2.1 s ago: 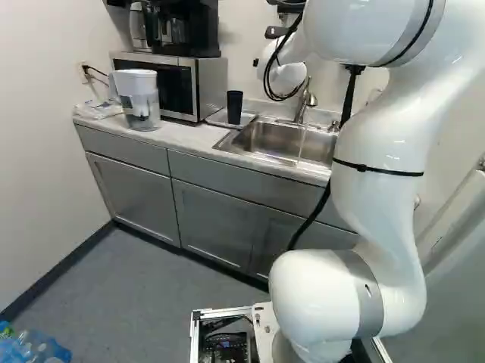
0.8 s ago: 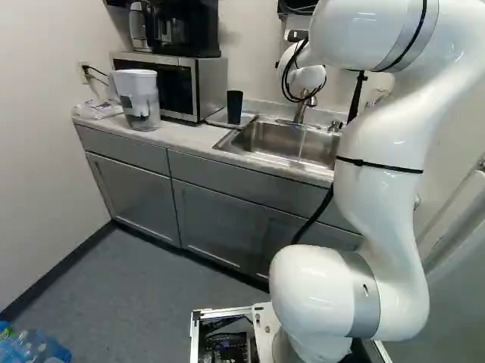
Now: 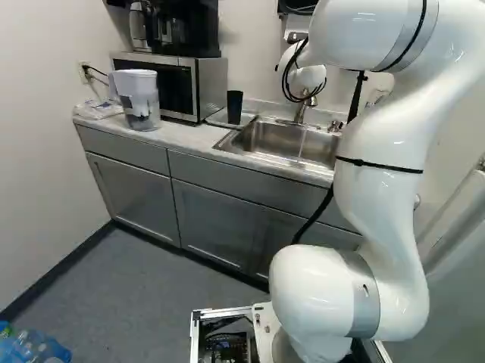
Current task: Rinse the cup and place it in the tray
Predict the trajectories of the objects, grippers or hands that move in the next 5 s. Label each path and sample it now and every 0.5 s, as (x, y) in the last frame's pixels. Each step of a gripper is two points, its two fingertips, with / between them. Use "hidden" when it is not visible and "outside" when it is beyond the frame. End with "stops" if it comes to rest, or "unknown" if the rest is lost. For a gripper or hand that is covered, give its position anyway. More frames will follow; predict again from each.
robot gripper: (280, 72)/(307, 86) (280, 74)/(307, 87) (280, 76)/(307, 89) (280, 76)/(307, 90) (280, 72)/(307, 87) (283, 68)/(309, 85) (289, 69)/(314, 88) (293, 77)/(318, 96) (294, 92)/(323, 109) (295, 110)/(329, 119) (296, 123)/(333, 126)

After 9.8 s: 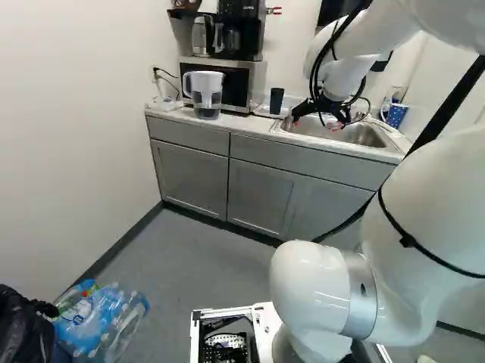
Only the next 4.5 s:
robot gripper: (296, 123)/(333, 126) (293, 126)/(330, 130) (285, 131)/(321, 141) (277, 138)/(311, 156) (267, 149)/(301, 173) (258, 160)/(294, 191) (252, 168)/(289, 205) (248, 174)/(288, 214) (247, 175)/(287, 217) (247, 176)/(287, 218)

